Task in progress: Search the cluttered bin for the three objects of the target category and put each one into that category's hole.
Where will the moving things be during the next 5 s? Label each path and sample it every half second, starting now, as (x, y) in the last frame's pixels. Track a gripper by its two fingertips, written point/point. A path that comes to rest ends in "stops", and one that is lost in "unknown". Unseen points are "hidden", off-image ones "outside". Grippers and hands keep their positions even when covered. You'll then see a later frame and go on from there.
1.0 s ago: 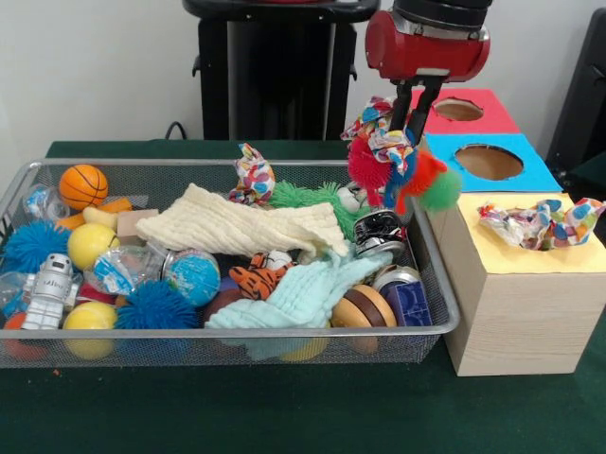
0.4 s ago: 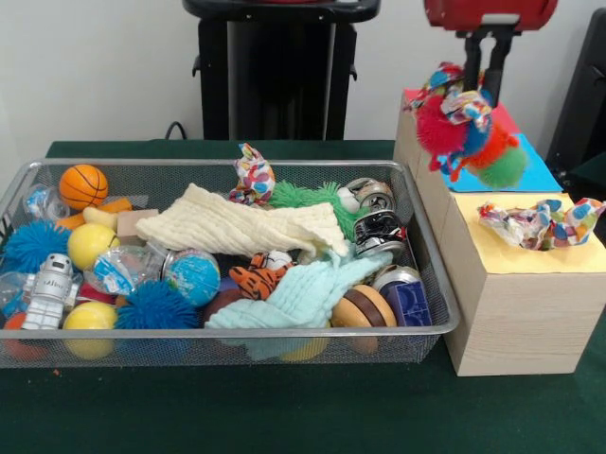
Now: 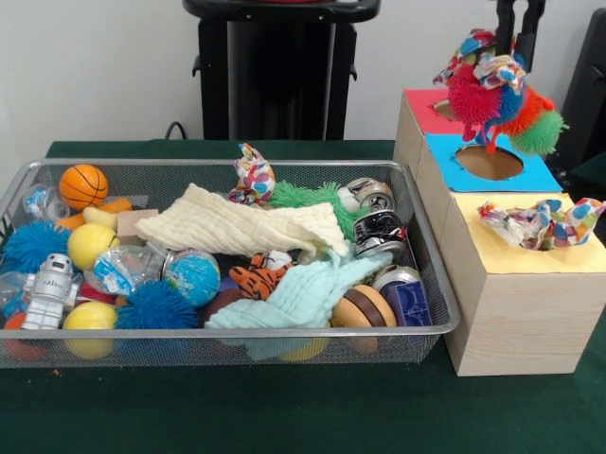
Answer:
crumpled polka-dot paper: (483, 62) (407, 47) (295, 203) (345, 192) (345, 192) (345, 192) (345, 192) (345, 192) (345, 192) (343, 195) (342, 201)
multicolored spiky caterpillar toy: (503, 111) (425, 92) (303, 228) (306, 235) stops
crushed black can: (380, 234) (380, 234) (373, 236) (395, 243) stops
robot gripper: (501, 68)/(522, 72) (420, 55)/(439, 60) (297, 71)/(353, 76) (322, 72)/(339, 76) (361, 93)/(384, 95) (365, 132)/(413, 130) (353, 163)/(394, 161) (330, 166)/(368, 165) (313, 166)/(351, 165) (305, 176)/(344, 175) (312, 202)/(351, 202)

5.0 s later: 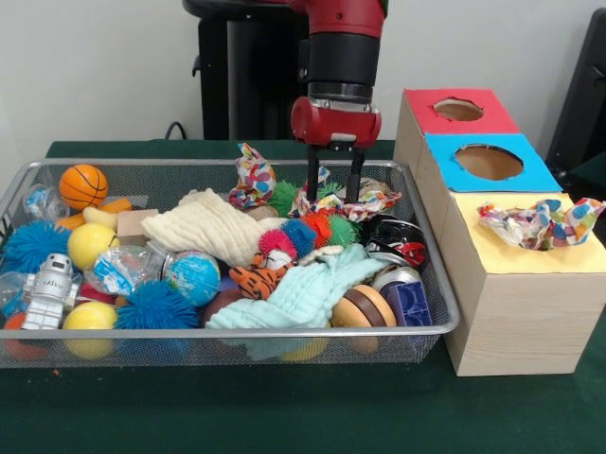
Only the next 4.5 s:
crumpled polka-dot paper: (342, 201) (326, 206) (321, 206) (321, 186) (339, 142) (405, 120) (523, 108) (591, 127) (567, 177) (547, 191)
robot gripper: (312, 202)/(351, 202) (302, 223)/(335, 223) (308, 228)/(322, 228) (308, 200)/(322, 201) (324, 143)/(339, 146) (387, 120)/(403, 122) (454, 114)/(471, 117) outside (552, 191)/(574, 196) (528, 209)/(548, 214)

